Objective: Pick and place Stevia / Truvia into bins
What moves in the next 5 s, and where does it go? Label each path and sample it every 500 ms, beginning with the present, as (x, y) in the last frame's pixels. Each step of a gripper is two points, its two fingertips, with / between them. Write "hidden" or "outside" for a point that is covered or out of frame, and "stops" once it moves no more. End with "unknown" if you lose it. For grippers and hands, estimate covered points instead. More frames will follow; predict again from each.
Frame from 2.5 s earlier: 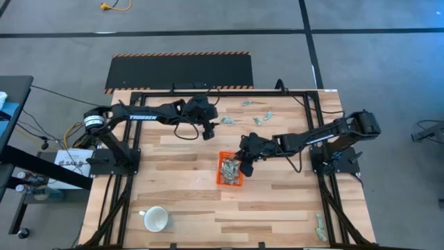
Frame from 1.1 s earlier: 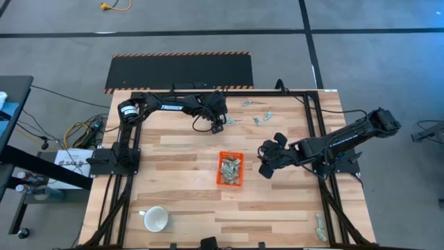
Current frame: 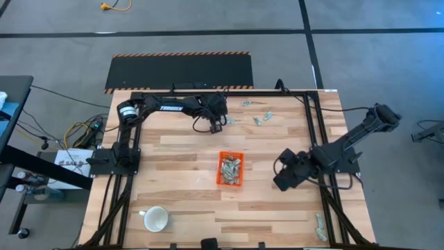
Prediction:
green sweetener packet: (226, 119) hidden hidden hidden hidden hidden hidden hidden hidden hidden (224, 167)
robot's left gripper: (220, 116)/(220, 116) (222, 126)/(222, 126) (220, 167)/(220, 167) (226, 172)/(226, 172) (229, 173)/(229, 174) (229, 163)/(226, 169) (226, 162)/(222, 169) (226, 162)/(222, 169) (223, 162)/(220, 169) (218, 157)/(216, 164) (215, 154)/(213, 162)
robot's right gripper: (279, 175)/(283, 172) (298, 195)/(302, 193) (312, 207)/(317, 204) (318, 216)/(321, 212) (320, 220)/(324, 214) (321, 222)/(326, 214) (321, 224)/(326, 217) (322, 225)/(326, 218) (317, 223)/(319, 220) (307, 218)/(307, 218) (273, 187)/(273, 187)

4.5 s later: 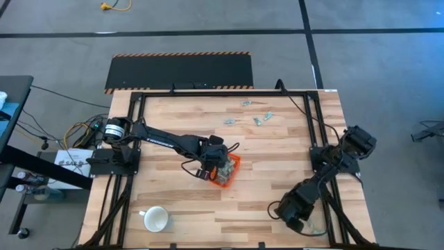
robot's left gripper: (218, 157)/(216, 164) (215, 154)/(213, 162) (209, 153)/(207, 160) (202, 154)/(200, 162) (206, 157)/(204, 164) (211, 161)/(207, 168) stops
robot's right gripper: (307, 218)/(307, 218) (273, 187)/(273, 187) (234, 163)/(234, 163) (229, 165)/(229, 162) (272, 191)/(274, 186) (300, 219)/(302, 214) (312, 238)/(313, 232) (315, 238)/(315, 232) (318, 234)/(319, 229) (317, 233)/(317, 230) (312, 226)/(312, 226)

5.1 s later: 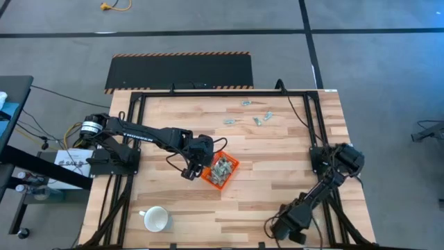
robot's left gripper: (208, 161)/(205, 168) (201, 154)/(199, 162) (197, 150)/(195, 157) (196, 150)/(194, 157) (197, 151)/(195, 159) (200, 153)/(199, 161) (206, 143)/(205, 150) (206, 137)/(205, 144) (214, 121)/(215, 129) (221, 116)/(222, 123) (223, 117)/(224, 123)
robot's right gripper: (308, 221)/(308, 221) (258, 182)/(258, 182) (223, 164)/(223, 164) (221, 166)/(221, 162) (236, 145)/(237, 141) (254, 121)/(257, 118) (257, 122)/(262, 117) (252, 125)/(256, 121) (249, 125)/(249, 124) (239, 132)/(239, 132) (230, 151)/(230, 150)

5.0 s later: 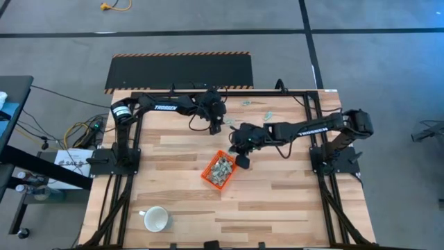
robot's right gripper: (230, 151)/(230, 150) (233, 153)/(233, 148) (243, 142)/(244, 137) (245, 136)/(247, 131) (249, 132)/(250, 128) (252, 120)/(255, 115) (255, 116)/(257, 112) (255, 115)/(257, 110) (257, 116)/(260, 112) (261, 118)/(263, 114) (260, 119)/(263, 115)

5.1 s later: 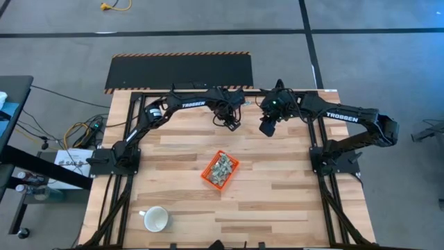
robot's left gripper: (224, 118)/(228, 123) (224, 118)/(228, 124) (225, 121)/(228, 126) (230, 111)/(233, 117) (230, 124)/(233, 129) (227, 120)/(230, 125) (223, 117)/(226, 122) (223, 117)/(222, 122) (228, 120)/(224, 125) (232, 119)/(227, 123) (235, 120)/(231, 124)
robot's right gripper: (260, 119)/(262, 115) (260, 119)/(262, 114) (260, 119)/(262, 114) (263, 121)/(265, 117) (266, 120)/(268, 116) (266, 120)/(268, 116) (265, 120)/(268, 115) (265, 120)/(268, 115) (266, 120)/(268, 116) (267, 118)/(269, 113) (269, 115)/(271, 110)

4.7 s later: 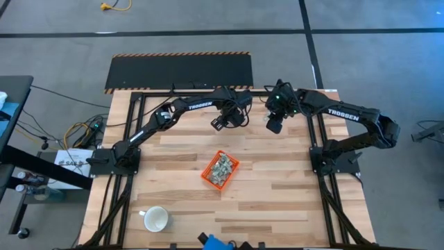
robot's left gripper: (232, 119)/(227, 124) (236, 120)/(231, 125) (237, 120)/(234, 123) (238, 121)/(237, 122) (236, 116)/(232, 121) (229, 112)/(227, 116) (218, 114)/(217, 118) (214, 114)/(214, 119) (211, 120)/(211, 124) (209, 117)/(209, 122) (208, 116)/(208, 116)

